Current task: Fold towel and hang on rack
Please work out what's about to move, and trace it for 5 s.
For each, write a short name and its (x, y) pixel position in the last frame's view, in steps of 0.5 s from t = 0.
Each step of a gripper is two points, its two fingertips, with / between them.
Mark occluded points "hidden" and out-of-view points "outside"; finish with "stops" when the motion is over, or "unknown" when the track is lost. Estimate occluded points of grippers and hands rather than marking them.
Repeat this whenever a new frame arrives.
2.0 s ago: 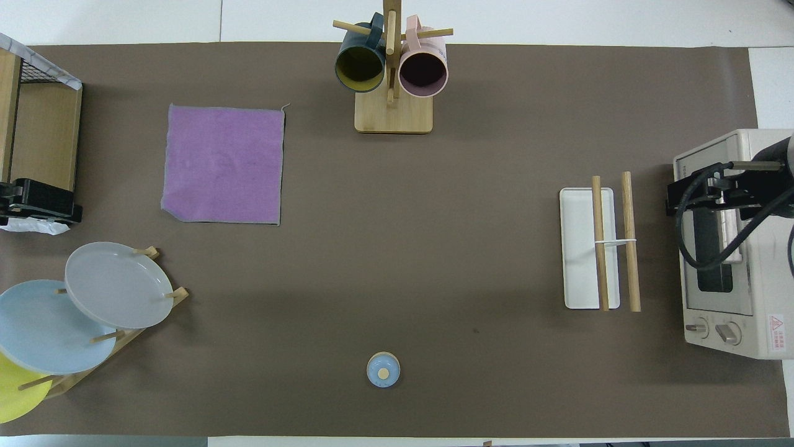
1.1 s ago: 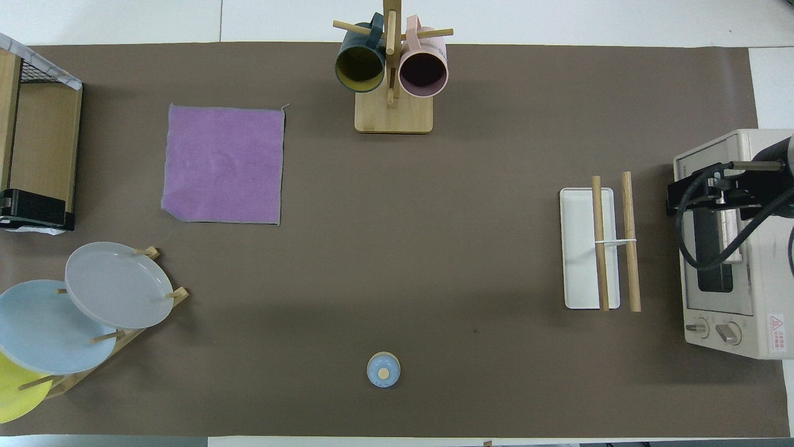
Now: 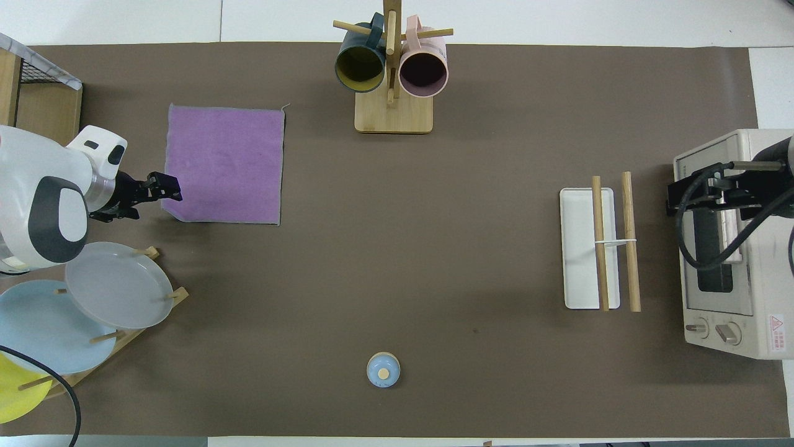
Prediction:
purple and grey towel: (225, 164) (225, 164) (225, 164) (225, 164) (231, 164) (255, 168) (266, 179) stops
robot's left gripper: (176, 194)/(136, 212) (177, 199)/(148, 214) (172, 206)/(160, 212) (170, 208)/(169, 209) (185, 185)/(184, 185) (270, 208)/(269, 208) (290, 225)/(270, 220) (256, 193)/(214, 194) (257, 193)/(221, 196) (261, 196)/(227, 198) (259, 197)/(236, 198)
robot's right gripper: (742, 209)/(672, 206) (736, 209)/(666, 207) (730, 209)/(660, 208) (730, 210)/(660, 209) (727, 211)/(657, 210) (697, 213)/(628, 215) (688, 212)/(619, 216) (617, 215)/(548, 217) (602, 215)/(533, 216) (605, 223)/(536, 223) (608, 227)/(540, 233)

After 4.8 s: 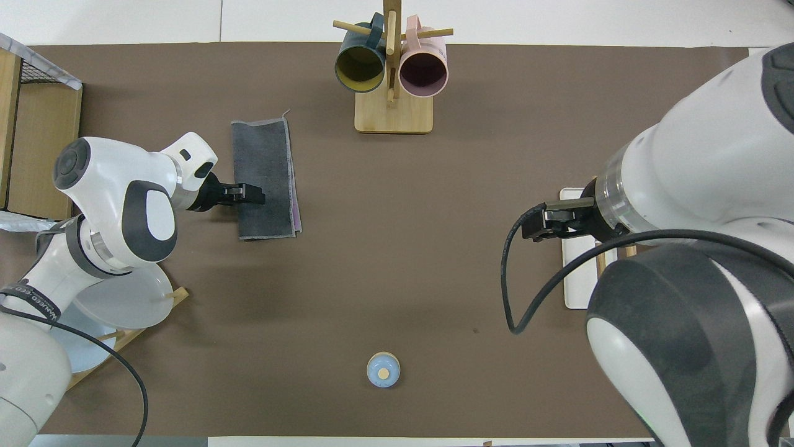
purple and grey towel: (266, 179) (266, 179) (266, 178) (256, 174) (255, 168) (282, 169) (310, 172) (319, 174) (322, 177) stops
robot's left gripper: (261, 197)/(231, 198) (257, 198)/(242, 199) (250, 198)/(249, 198) (238, 169)/(237, 170) (256, 149)/(255, 150) (274, 145)/(274, 147) (298, 141)/(299, 142) (305, 142)/(305, 143) (310, 146)/(311, 148) (310, 147)/(311, 149) (313, 148)/(316, 155)
robot's right gripper: (608, 229)/(539, 232) (607, 226)/(539, 232) (606, 220)/(539, 222) (526, 235)/(464, 215) (475, 251)/(430, 202) (412, 215)/(404, 148) (357, 197)/(360, 134) (349, 173)/(352, 110) (345, 166)/(346, 108) (333, 148)/(333, 138) (330, 150)/(330, 148)

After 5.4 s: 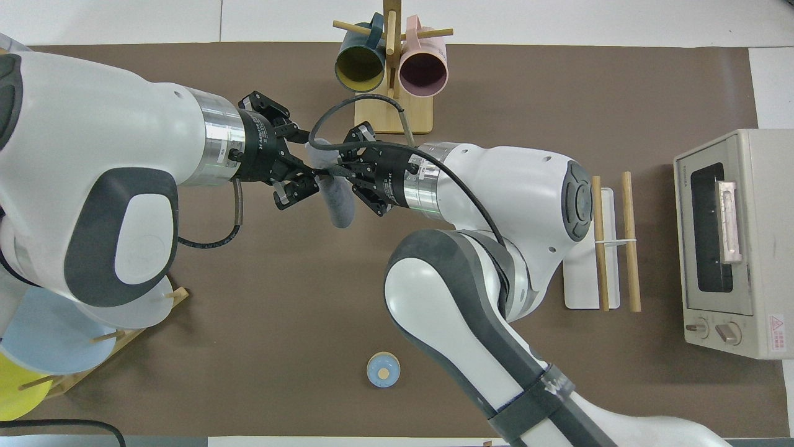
purple and grey towel: (333, 183) (455, 223) (583, 252) (606, 252) (622, 252) (609, 254) stops
robot's left gripper: (294, 127)/(306, 179) (204, 112)/(192, 172) (134, 127)/(99, 169) (100, 156)/(43, 172) (74, 185)/(9, 190) (75, 199)/(7, 208) (80, 200)/(13, 208) stops
robot's right gripper: (359, 175)/(358, 174) (486, 218)/(484, 218) (606, 241)/(604, 241) (662, 240)/(661, 240) (682, 241)/(681, 241) (699, 237)/(669, 242) (735, 221)/(675, 231) (750, 202)/(680, 207) (747, 200)/(679, 202) (747, 214)/(677, 215) (754, 207)/(681, 210)

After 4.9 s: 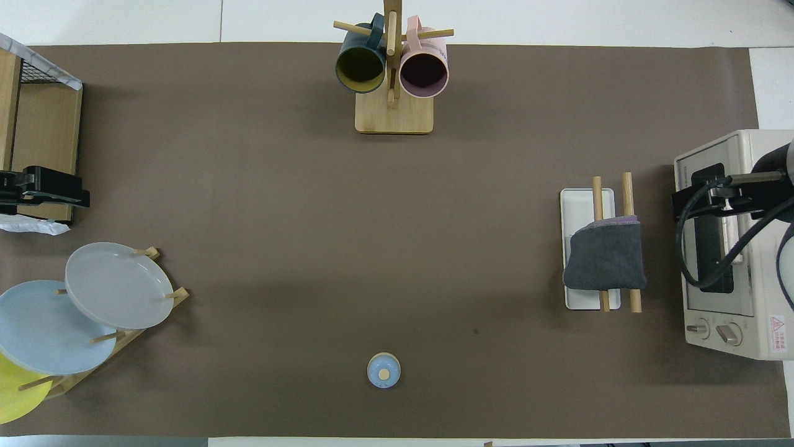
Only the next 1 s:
robot's right gripper: (752, 207)/(679, 210) (757, 208)/(685, 209) (771, 208)/(699, 206)

